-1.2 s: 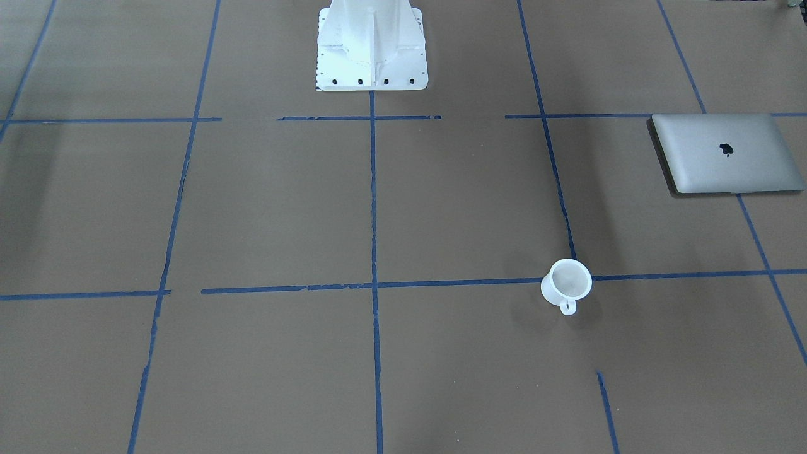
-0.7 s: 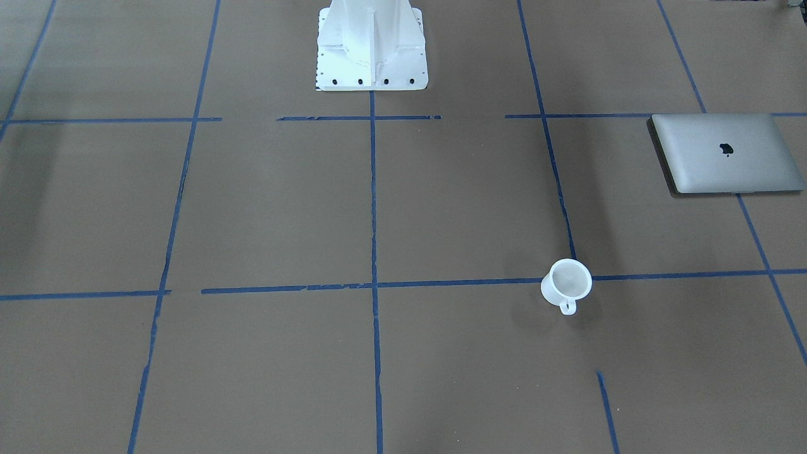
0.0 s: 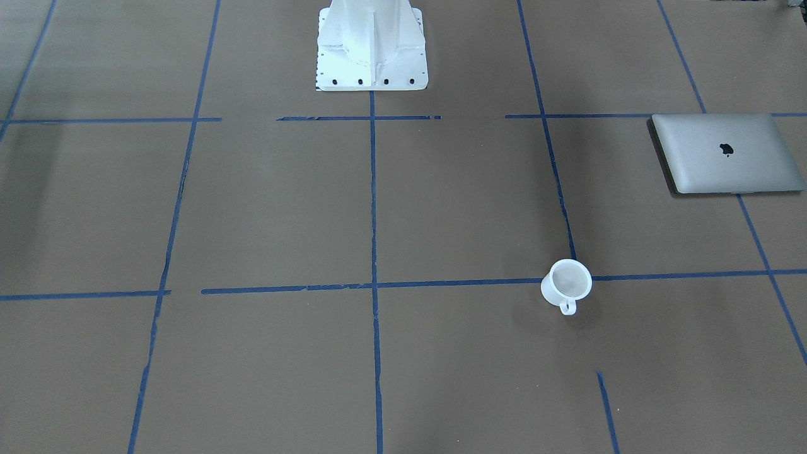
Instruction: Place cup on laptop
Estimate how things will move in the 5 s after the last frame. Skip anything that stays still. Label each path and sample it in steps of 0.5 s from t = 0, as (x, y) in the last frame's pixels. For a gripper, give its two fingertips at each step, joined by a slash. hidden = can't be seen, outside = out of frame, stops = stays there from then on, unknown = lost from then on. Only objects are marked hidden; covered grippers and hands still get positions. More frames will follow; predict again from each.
white cup with handle: (566, 285) (566, 285) (566, 285) (566, 285) (569, 286) (572, 287) (608, 282) (670, 255) (723, 203) (766, 158) (766, 144)
robot's left gripper: outside (794, 238)/(742, 224) (697, 295)/(645, 286) (608, 319)/(562, 317) (583, 314)/(540, 313) (561, 311)/(554, 311) (598, 324)/(590, 324) (693, 290)/(685, 290) (760, 218)/(751, 217) (765, 178)/(758, 178) (768, 170)/(762, 171)

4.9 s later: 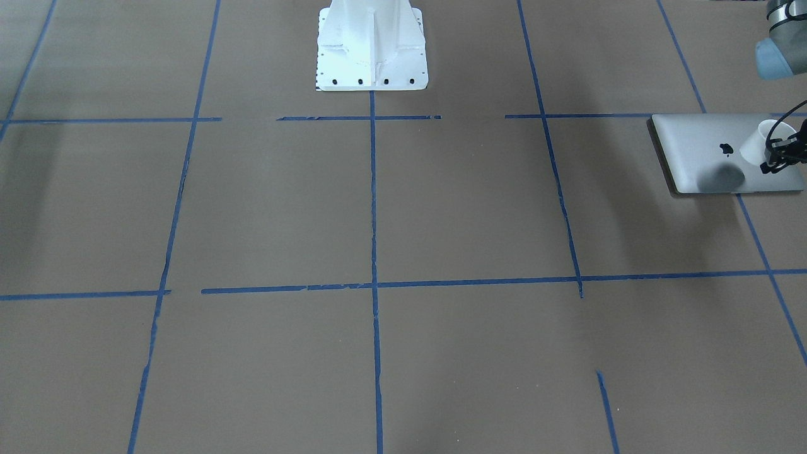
white cup with handle: (767, 144) (757, 141) (747, 139) stops
robot's left gripper: (769, 171)/(762, 171) (755, 166)/(748, 166) (747, 164)/(740, 163) (744, 163)/(736, 163) (754, 162)/(728, 161) (776, 160)/(737, 153) outside/(801, 128) outside stops

